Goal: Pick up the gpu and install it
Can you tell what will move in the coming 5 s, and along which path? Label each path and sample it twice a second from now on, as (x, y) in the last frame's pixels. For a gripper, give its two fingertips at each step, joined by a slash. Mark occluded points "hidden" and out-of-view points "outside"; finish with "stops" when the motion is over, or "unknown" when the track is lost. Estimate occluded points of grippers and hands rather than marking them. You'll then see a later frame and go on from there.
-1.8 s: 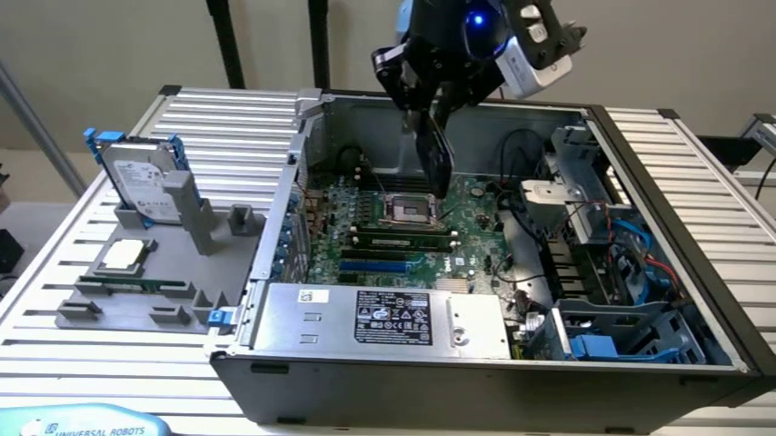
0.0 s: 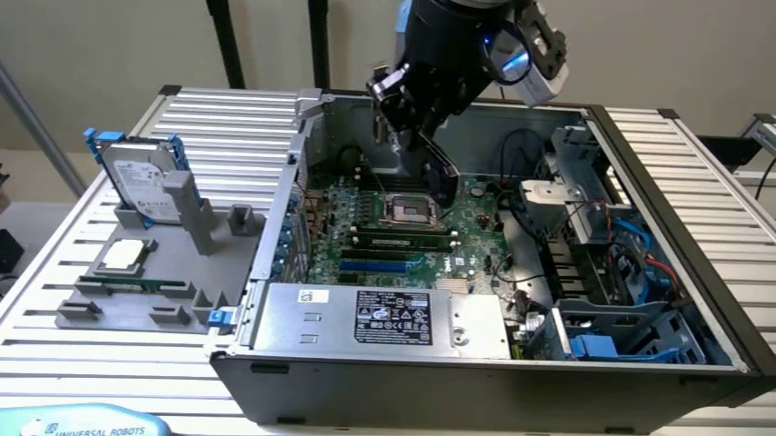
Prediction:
graphics card with black cooler: (420, 155) (415, 158) (411, 161) (407, 163) (404, 168) (401, 173) (399, 177) (397, 182) (395, 187) (393, 191) (392, 197)
gripper: (420, 141)/(407, 145) (416, 145)/(404, 149) (412, 148)/(401, 154) (409, 153)/(399, 159) (405, 157)/(396, 164) (402, 161)/(394, 169) (399, 166)/(393, 174) (397, 171)/(391, 179) (394, 176)/(390, 185) (392, 181)/(389, 191) (391, 187)/(389, 197)

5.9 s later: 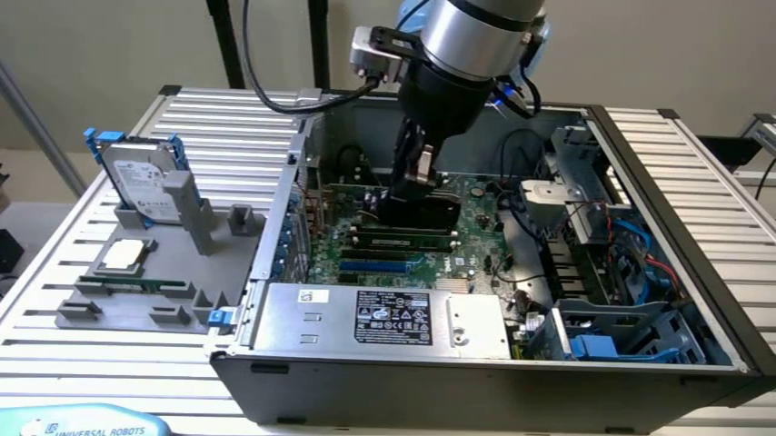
graphics card with black cooler: (392, 207) (392, 216) (392, 224) (391, 231) (389, 235) (386, 237) (384, 238) (381, 240) (379, 240) stops
gripper: (392, 197)/(392, 208) (395, 205)/(394, 215) (394, 213)/(394, 224) (393, 221)/(393, 231) (392, 226)/(391, 236) (388, 227)/(387, 238) (384, 230)/(384, 240) (382, 232)/(382, 243) (380, 233)/(380, 243) stops

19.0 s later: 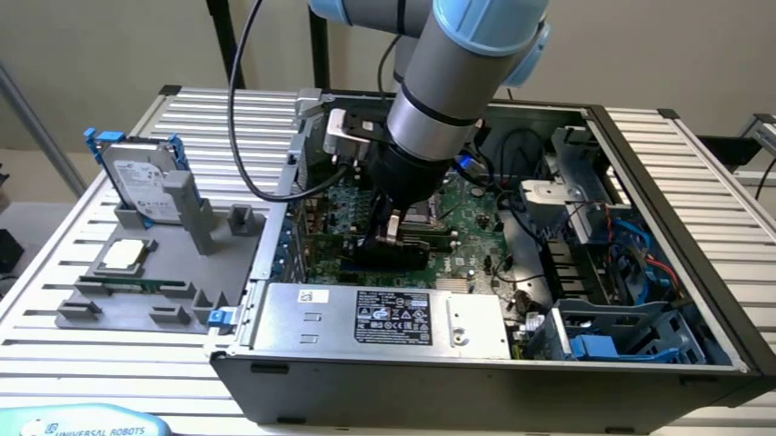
gripper: (368, 241)/(367, 256) (368, 236)/(367, 251) (368, 229)/(367, 244) (369, 224)/(368, 239) (376, 229)/(376, 234) (377, 232)/(377, 232) stops

